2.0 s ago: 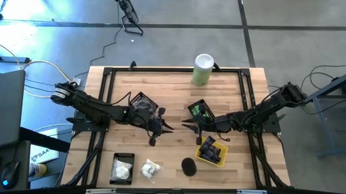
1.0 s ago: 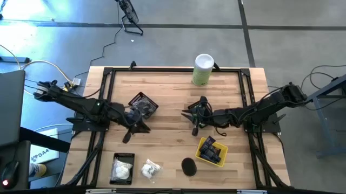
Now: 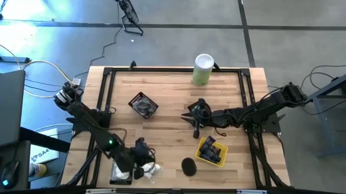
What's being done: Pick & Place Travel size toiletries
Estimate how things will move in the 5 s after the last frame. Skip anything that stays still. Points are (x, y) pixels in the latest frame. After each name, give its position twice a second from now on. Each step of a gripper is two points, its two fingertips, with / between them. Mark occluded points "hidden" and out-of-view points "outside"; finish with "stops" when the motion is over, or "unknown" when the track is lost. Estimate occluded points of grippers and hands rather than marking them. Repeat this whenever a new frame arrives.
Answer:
robot's left gripper: (155, 161)/(155, 161) (151, 172)/(151, 172) (152, 179)/(152, 179) (150, 187)/(150, 187) (147, 185)/(147, 185) (149, 182)/(149, 185) (154, 179)/(154, 188) (154, 179)/(154, 188) (153, 178)/(154, 186) (154, 179)/(154, 185) (154, 182)/(154, 183)

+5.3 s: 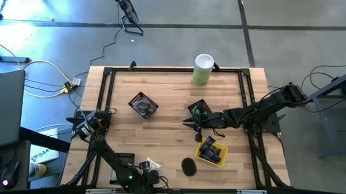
clear bag of white cotton balls: (151, 167) (151, 165) (151, 162) (150, 162) (149, 167) (147, 169) (155, 167) (163, 164) (164, 163) (166, 162) hidden
robot's left gripper: (154, 183)/(154, 183) (153, 180)/(153, 180) (150, 172)/(150, 172) (148, 164)/(148, 164) (146, 164)/(146, 164) (144, 168)/(144, 168) (151, 160)/(151, 160) (162, 162)/(162, 162) (156, 153)/(156, 153) (167, 155)/(167, 155) (157, 153)/(157, 153)
robot's right gripper: (183, 124)/(183, 122) (183, 124)/(183, 122) (183, 125)/(183, 123) (183, 125)/(183, 123) (183, 125)/(183, 123) (183, 125)/(183, 123) (183, 125)/(183, 123) (183, 125)/(183, 123) (183, 125)/(183, 123) (183, 126)/(183, 124) (186, 130)/(186, 128)

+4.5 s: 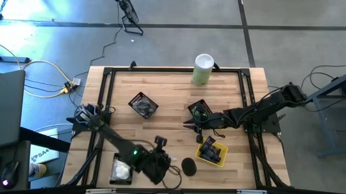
clear bag of white cotton balls: (166, 162) hidden hidden (126, 161) (125, 160) (125, 160) (124, 162) stops
robot's left gripper: (167, 155)/(167, 155) (157, 153)/(157, 153) (136, 155)/(136, 155) (127, 155)/(127, 155) (121, 160)/(121, 160) (120, 166)/(120, 166) (118, 167)/(118, 167) (119, 165)/(119, 165) (118, 165)/(118, 165) (118, 163)/(118, 167) (132, 148)/(133, 152)

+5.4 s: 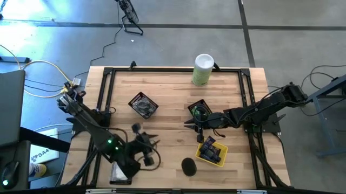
robot's left gripper: (158, 135)/(160, 139) (164, 144)/(165, 148) (162, 153)/(162, 157) (169, 142)/(168, 146) (167, 131)/(166, 136) (153, 122)/(152, 126) (143, 118)/(141, 122) stops
robot's right gripper: (184, 126)/(184, 124) (184, 126)/(184, 124) (184, 128)/(184, 126) (184, 128)/(184, 126) (184, 127)/(184, 125) (182, 126)/(182, 124) (180, 132)/(180, 132) (189, 151)/(189, 151) (206, 166)/(206, 166) (209, 175)/(209, 175) (205, 163)/(205, 163)

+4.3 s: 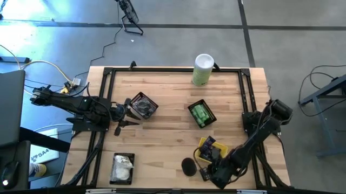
yellow basket of dark toiletries: (211, 151) (213, 148) (214, 145) (214, 141) (214, 136) stops
robot's right gripper: (209, 172)/(209, 172) (207, 168)/(207, 168) (211, 157)/(211, 157) (213, 150)/(213, 150) (213, 147)/(213, 147) (206, 166)/(206, 166) (201, 173)/(201, 173) (198, 171)/(199, 170) (197, 171)/(200, 169) (192, 171)/(198, 169) (190, 172)/(195, 171)

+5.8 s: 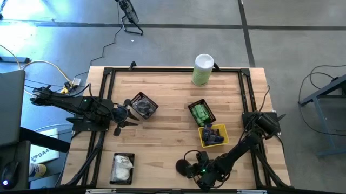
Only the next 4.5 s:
black oval sponge: (184, 168) (184, 169) (179, 156) (171, 133) (164, 122) (159, 122) (157, 122) (156, 119) stops
robot's left gripper: (139, 121)/(138, 125) (139, 121)/(138, 125) (139, 121)/(138, 125) (139, 121)/(138, 124) (141, 119)/(140, 123) (147, 118)/(147, 121) (155, 117)/(154, 121) stops
robot's right gripper: (191, 168)/(191, 168) (191, 168)/(191, 168) (186, 158)/(186, 158) (177, 137)/(177, 137) (173, 118)/(173, 118) (167, 123)/(167, 123) (166, 122)/(166, 122) (165, 118)/(165, 117) stops

